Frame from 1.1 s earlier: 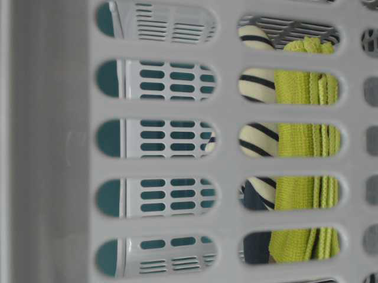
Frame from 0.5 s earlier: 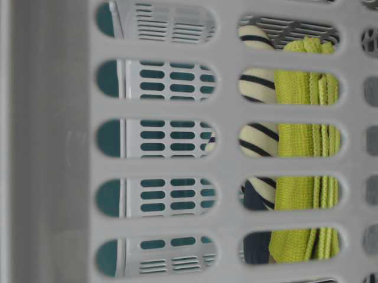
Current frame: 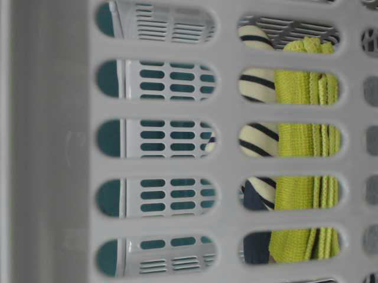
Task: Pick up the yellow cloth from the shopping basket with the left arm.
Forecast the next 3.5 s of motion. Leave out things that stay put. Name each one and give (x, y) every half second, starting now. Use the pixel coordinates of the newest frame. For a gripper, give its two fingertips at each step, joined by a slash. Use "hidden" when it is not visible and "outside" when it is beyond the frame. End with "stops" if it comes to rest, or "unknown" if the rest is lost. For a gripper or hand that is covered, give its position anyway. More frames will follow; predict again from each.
yellow cloth: (307, 151) (306, 152) (306, 153) (257, 154) (196, 154) hidden hidden hidden
black robot gripper: outside outside (327, 150)/(325, 162) (271, 147)/(270, 158) (204, 144)/(203, 155) outside outside outside

